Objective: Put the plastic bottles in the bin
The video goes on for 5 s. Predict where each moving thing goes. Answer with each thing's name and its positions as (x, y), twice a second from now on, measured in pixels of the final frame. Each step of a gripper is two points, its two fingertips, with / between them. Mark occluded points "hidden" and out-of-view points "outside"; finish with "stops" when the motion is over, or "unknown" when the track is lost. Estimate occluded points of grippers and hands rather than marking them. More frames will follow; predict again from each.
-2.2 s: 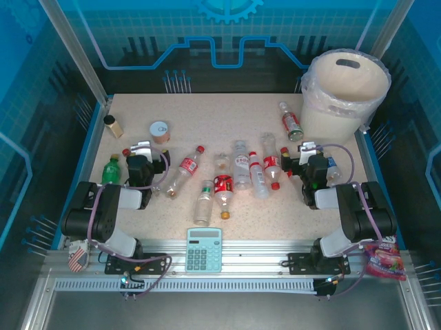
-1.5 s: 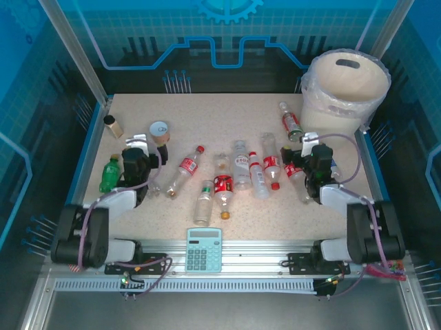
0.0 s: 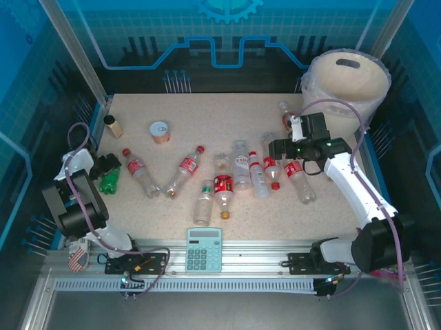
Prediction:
green plastic bottle: (110, 175) (111, 174) (110, 169) (136, 163) (179, 160) (223, 156) (226, 152) (230, 149) (233, 147) (251, 121) (315, 67)
robot's left gripper: (94, 183)/(115, 168) (103, 186)/(123, 176) (105, 183)/(118, 176) (138, 155)/(151, 150) (209, 169)/(218, 171) (220, 162)/(229, 165) (222, 157)/(232, 160) (226, 155)/(236, 159) (226, 153)/(240, 158) (213, 150)/(233, 157) (183, 160)/(205, 157)
robot's right gripper: (273, 150)/(297, 147) (272, 148)/(296, 145) (271, 146)/(294, 144) (259, 143)/(280, 142) (227, 137)/(243, 139) (218, 140)/(233, 143) (230, 134)/(243, 139) (222, 144)/(233, 148) (225, 145)/(234, 148) (239, 120)/(250, 121) (304, 60)/(320, 59)

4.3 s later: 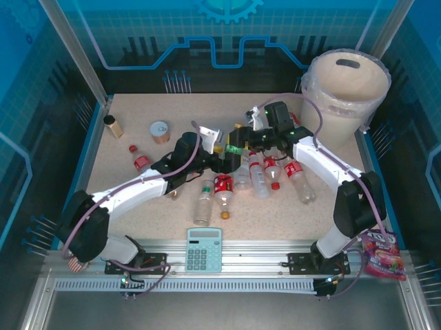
green plastic bottle: (235, 146) (273, 92) (337, 62) (343, 77) (339, 87) hidden hidden hidden hidden hidden hidden
cola bottle with red cap: (147, 170) (147, 170) (147, 170) (147, 170) (147, 170) (147, 170) (147, 170) (147, 170) (147, 170) (146, 168) (166, 151)
robot's left gripper: (223, 150)/(241, 157) (197, 157)/(219, 159) (170, 164)/(192, 158) (153, 176)/(175, 167) (146, 180)/(167, 169) (143, 183)/(165, 172) (138, 184)/(161, 172) (141, 184)/(161, 171) (146, 187)/(162, 176) (149, 185)/(160, 177) (164, 161)/(176, 157)
robot's right gripper: (228, 142)/(236, 144) (260, 89)/(274, 87) (336, 45)/(354, 46) (337, 69)/(353, 70) (328, 87)/(342, 88) (323, 91)/(343, 93) (327, 79)/(352, 81) (323, 59)/(354, 58) (300, 93)/(329, 91) (292, 119)/(319, 117) (267, 123)/(288, 121)

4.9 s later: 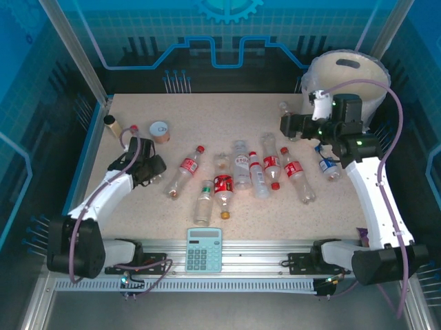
cola bottle with red cap: (146, 155) (216, 140) (233, 142) (235, 142) (239, 135) (291, 78) hidden hidden hidden hidden hidden
robot's left gripper: (148, 172)/(160, 166) (204, 161)/(214, 161) (227, 161)/(236, 164) (229, 160)/(238, 163) (222, 156)/(242, 162) (215, 159)/(236, 165) (215, 159)/(235, 165) (214, 160)/(235, 165) (212, 162)/(234, 167) (210, 164)/(231, 168) (209, 164)/(230, 168)
robot's right gripper: (283, 121)/(306, 119) (245, 125)/(262, 125) (230, 123)/(244, 127) (228, 125)/(237, 129) (229, 122)/(238, 125) (276, 69)/(291, 67) (344, 40)/(364, 40) (343, 57)/(362, 56) (340, 69)/(356, 69) (333, 86)/(348, 87) (328, 93)/(345, 95)

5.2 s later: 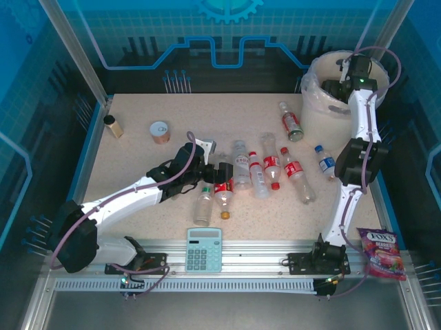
cola bottle with red cap: (185, 173) (185, 173) (185, 173) (185, 173) (186, 173) (182, 173) (182, 161) (208, 142) (223, 139) (228, 142) (230, 139)
robot's left gripper: (209, 164)/(230, 168) (202, 166)/(224, 169) (169, 165)/(193, 164) (166, 179)/(190, 180) (167, 184)/(189, 186) (171, 186)/(185, 187) (174, 178)/(186, 179) (208, 159)/(216, 160) (223, 159)/(230, 160) (227, 160)/(234, 161) (222, 158)/(238, 162)
robot's right gripper: (325, 92)/(349, 94) (334, 79)/(360, 81) (329, 61)/(361, 61) (302, 81)/(334, 77) (292, 105)/(319, 102) (289, 110)/(316, 108) (286, 112)/(312, 110) (238, 124)/(257, 122) (223, 129)/(238, 129) (221, 128)/(230, 129) (222, 126)/(231, 127)

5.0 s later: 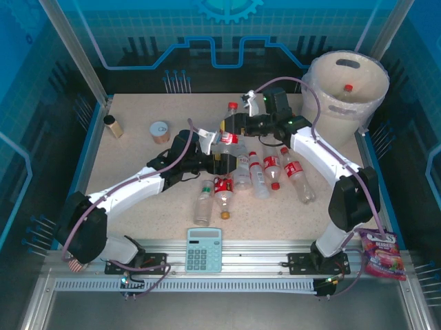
cola bottle with red cap: (229, 141) (250, 107) (316, 64) (346, 64) (345, 75) (343, 87) hidden hidden (332, 98) (332, 98) hidden
robot's left gripper: (223, 158)/(238, 162) (216, 161)/(233, 165) (214, 163)/(231, 167) (213, 165)/(231, 168) (210, 167)/(228, 170) (207, 169)/(226, 171) (203, 171)/(222, 173) (199, 174)/(219, 175) (195, 176)/(215, 177) (190, 184)/(212, 184) (187, 202)/(212, 206)
robot's right gripper: (222, 127)/(231, 128) (245, 94)/(256, 93) (318, 46)/(337, 44) (338, 49)/(358, 45) (337, 65)/(354, 62) (337, 74)/(353, 73) (334, 91)/(348, 90) (330, 94)/(346, 93) (329, 84)/(355, 84) (333, 63)/(365, 63) (308, 88)/(337, 87)

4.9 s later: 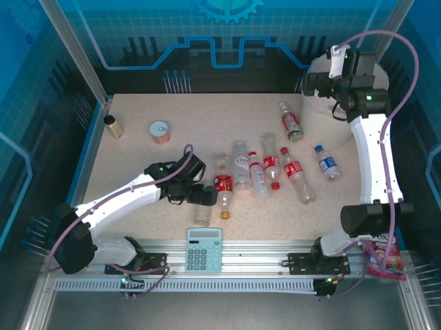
clear bottle with green and white label: (204, 204) (204, 204) (203, 204) (202, 204) (207, 177) (214, 162) (221, 153) (224, 150) (225, 149) (240, 120) (285, 79)
robot's left gripper: (187, 196)/(211, 200) (187, 207)/(212, 211) (188, 214)/(212, 218) (193, 215)/(208, 218) (198, 199)/(212, 202) (211, 171)/(221, 172) (224, 166)/(232, 167) (228, 163)/(234, 164) (228, 163)/(235, 163) (217, 163)/(231, 164) (206, 173)/(224, 172)
robot's right gripper: (309, 80)/(339, 78) (307, 93)/(337, 93) (304, 95)/(333, 95) (302, 97)/(330, 97) (295, 102)/(321, 101) (252, 130)/(266, 127) (227, 136)/(233, 133) (220, 138)/(227, 136) (219, 135)/(223, 134) (225, 118)/(229, 117) (276, 65)/(286, 62)

